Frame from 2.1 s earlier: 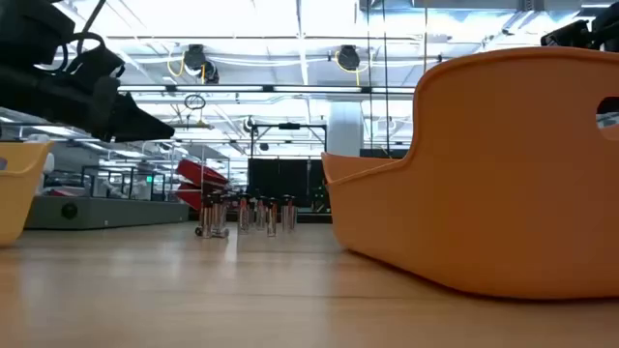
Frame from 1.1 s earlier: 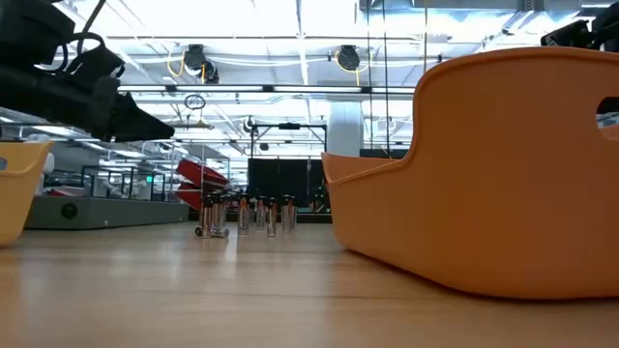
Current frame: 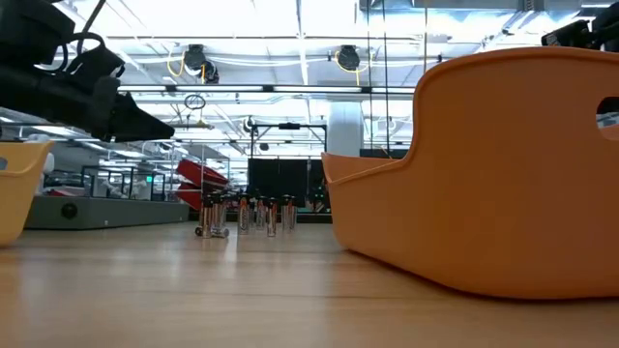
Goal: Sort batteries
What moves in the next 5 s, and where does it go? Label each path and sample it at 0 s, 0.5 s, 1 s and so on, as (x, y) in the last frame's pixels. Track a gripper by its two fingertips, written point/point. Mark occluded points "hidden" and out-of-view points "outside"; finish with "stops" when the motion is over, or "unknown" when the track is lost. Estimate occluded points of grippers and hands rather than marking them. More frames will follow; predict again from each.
robot's left gripper: (170, 136)/(173, 134) (170, 137)/(173, 134) (171, 132)/(175, 128) (176, 123)/(176, 117) (177, 120)/(176, 114) (178, 114)/(177, 106) (179, 106)/(179, 97) (178, 108)/(180, 98) (181, 93)/(183, 83) (199, 52)/(200, 47) (209, 25)/(212, 16)
robot's right gripper: (472, 98)/(472, 98) (472, 77)/(472, 77) (475, 61)/(474, 61) (477, 54)/(477, 54) (484, 34)/(484, 34) (483, 35)/(483, 35) (483, 35)/(483, 35) (466, 53)/(466, 54) (422, 63)/(422, 67) (404, 51)/(404, 53) (397, 51)/(398, 52)

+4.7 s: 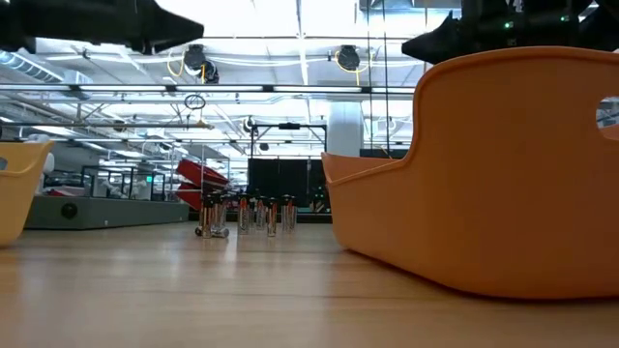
orange plastic bin: (527, 176) (527, 176) (527, 176) (527, 176) (527, 176) (527, 176) (528, 176) (530, 175) (532, 175) (546, 178) (562, 181)
robot's left gripper: (204, 29)/(205, 24) (222, 31)/(225, 23) (222, 82)/(227, 79) (216, 104)/(220, 102) (215, 111)/(218, 108) (215, 110)/(218, 108) (215, 111)/(218, 108) (214, 112)/(218, 108) (216, 111)/(218, 105) (218, 109)/(220, 98) (221, 117)/(224, 108)
robot's right gripper: (401, 46)/(402, 47) (384, 52)/(384, 52) (369, 96)/(370, 97) (395, 167)/(395, 165) (401, 192)/(401, 189) (407, 217)/(410, 214) (408, 216)/(408, 216) (397, 105)/(397, 106) (451, 148)/(443, 156) (430, 89)/(420, 105) (440, 112)/(439, 116)

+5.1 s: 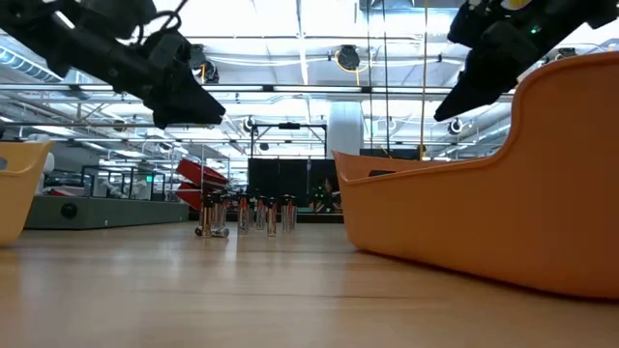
robot's left gripper: (222, 122)/(225, 114) (231, 131)/(233, 125) (233, 125)/(236, 119) (233, 126)/(236, 120) (233, 126)/(236, 120) (229, 133)/(232, 127) (235, 121)/(239, 113) (236, 117)/(240, 110) stops
robot's right gripper: (435, 114)/(434, 118) (428, 155)/(428, 158) (425, 186)/(425, 185) (433, 198)/(434, 199) (435, 201)/(435, 201) (420, 162)/(420, 163) (425, 160)/(429, 164) (357, 151)/(361, 154) (341, 172)/(345, 175) (350, 189)/(355, 191) (341, 193)/(346, 193)

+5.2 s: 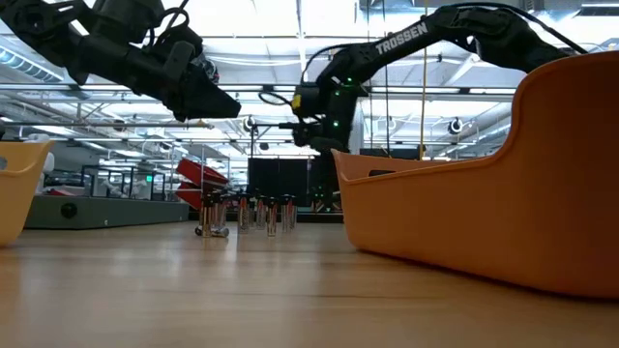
robot's right gripper: (321, 189)/(324, 189) (343, 192)/(344, 192) (348, 193)/(348, 193) (366, 193)/(366, 193) (339, 181)/(338, 182) (337, 164)/(338, 164) (379, 185)/(379, 185) (363, 181)/(361, 180) (388, 199)/(386, 199) (392, 186)/(391, 185) (399, 212)/(396, 209)

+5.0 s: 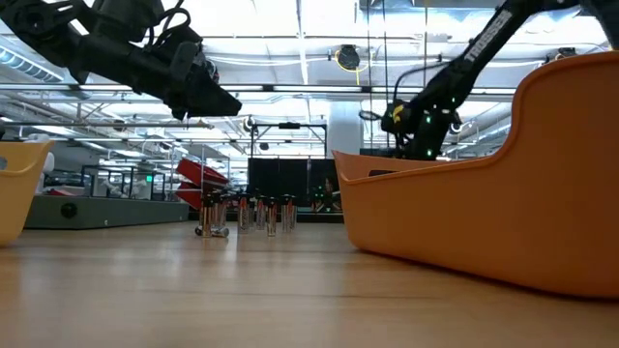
robot's left gripper: (238, 112)/(241, 106) (237, 114)/(240, 109) (238, 111)/(241, 106) (238, 112)/(241, 107) (237, 115)/(240, 110) (237, 114)/(240, 110) (237, 115)/(239, 111) (238, 114)/(238, 111) (239, 106)/(237, 101) (240, 90)/(234, 84) (243, 76)/(237, 69)
robot's right gripper: (399, 212)/(396, 209) (395, 216)/(389, 210) (377, 197)/(373, 192) (366, 201)/(361, 197) (363, 211)/(358, 209) (363, 207)/(359, 205) (331, 188)/(336, 186) (332, 197)/(342, 196) (317, 191)/(327, 189) (327, 178)/(341, 178) (342, 190)/(356, 191)

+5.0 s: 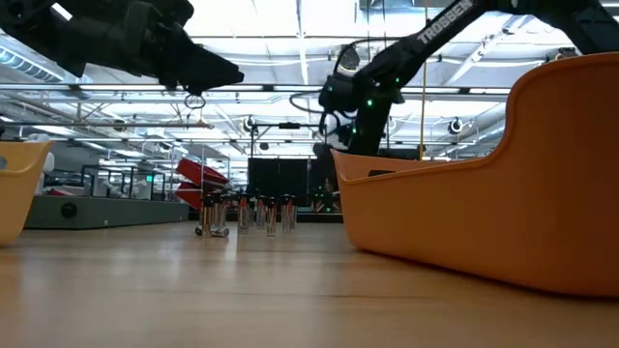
robot's left gripper: (243, 76)/(237, 69) (285, 127)/(287, 124) (330, 151)/(337, 149) (325, 179)/(334, 177) (331, 195)/(338, 194) (344, 172)/(351, 169) (348, 191)/(354, 188) (356, 188)/(362, 184) (348, 192)/(356, 193) (372, 186)/(373, 186) (376, 181)/(376, 181)
robot's right gripper: (342, 191)/(356, 192) (385, 191)/(397, 189) (399, 184)/(408, 184) (408, 186)/(415, 185) (407, 181)/(413, 180) (406, 180)/(411, 179) (402, 166)/(407, 166) (402, 166)/(407, 165) (403, 165)/(408, 165) (414, 149)/(418, 149) (414, 151)/(418, 151)

